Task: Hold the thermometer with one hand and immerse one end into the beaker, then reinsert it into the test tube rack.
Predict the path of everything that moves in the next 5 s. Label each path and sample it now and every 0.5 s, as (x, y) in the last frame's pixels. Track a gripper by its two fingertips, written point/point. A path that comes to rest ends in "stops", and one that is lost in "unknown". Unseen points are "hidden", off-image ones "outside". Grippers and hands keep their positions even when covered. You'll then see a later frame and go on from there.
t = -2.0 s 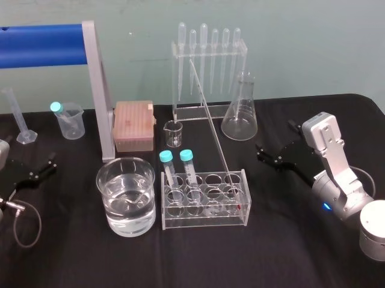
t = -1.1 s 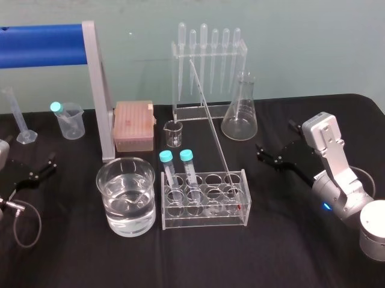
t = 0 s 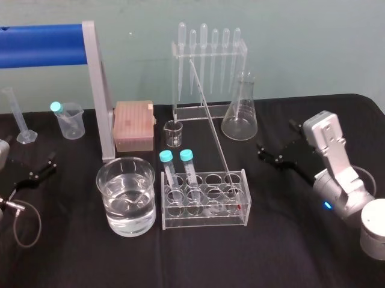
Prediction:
robot's right gripper: (257, 141)/(288, 123) (263, 97)/(298, 84) (233, 69)/(269, 54) (194, 88)/(227, 74) (182, 97)/(213, 85) (180, 100)/(211, 88) (178, 103)/(208, 91) (178, 103)/(208, 91) (182, 101)/(204, 93) (190, 99)/(198, 96) (194, 98)/(197, 97)

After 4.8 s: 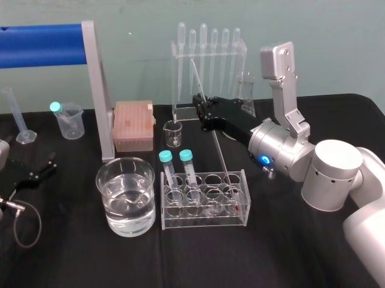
glass thermometer with red tip: (215, 134) (215, 133) (217, 75) (166, 46) (114, 58) (102, 91) (107, 114) (111, 127) stops
robot's right gripper: (194, 98)/(197, 97) (195, 94)/(198, 93) (200, 32)/(203, 31) outside (81, 4)/(83, 3) (76, 52)/(78, 50) (82, 82)/(84, 80) (85, 94)/(87, 92) stops

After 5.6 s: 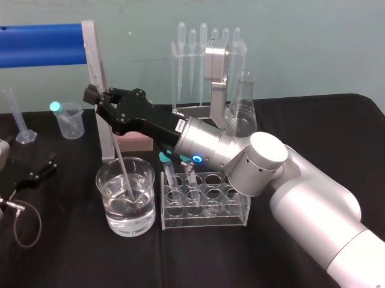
glass thermometer with red tip: (111, 128) (111, 128) (111, 128) (111, 128) (111, 128) (111, 128) (111, 128) (111, 128) (111, 128) (111, 128) (107, 115)

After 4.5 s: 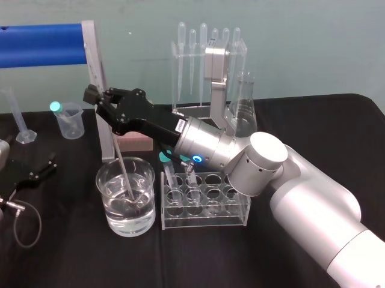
glass thermometer with red tip: (111, 128) (107, 115) (143, 97) (204, 76) (251, 64) (241, 85) (234, 105) (231, 122) (230, 130) (230, 130) (220, 133)
robot's right gripper: (85, 92)/(87, 90) (84, 91)/(85, 89) (89, 22)/(91, 20) outside (245, 23)/(247, 21) (232, 50)/(234, 49) (219, 70)/(220, 69) (218, 86)/(219, 85) (216, 95)/(218, 94) (216, 95)/(218, 94) (213, 95)/(219, 91)

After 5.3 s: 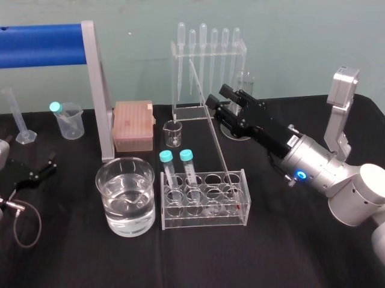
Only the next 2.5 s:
robot's right gripper: (209, 97)/(220, 89) (204, 100)/(225, 86) (218, 94)/(244, 81) (272, 117)/(307, 108) (273, 129)/(306, 122) (273, 128)/(306, 121)

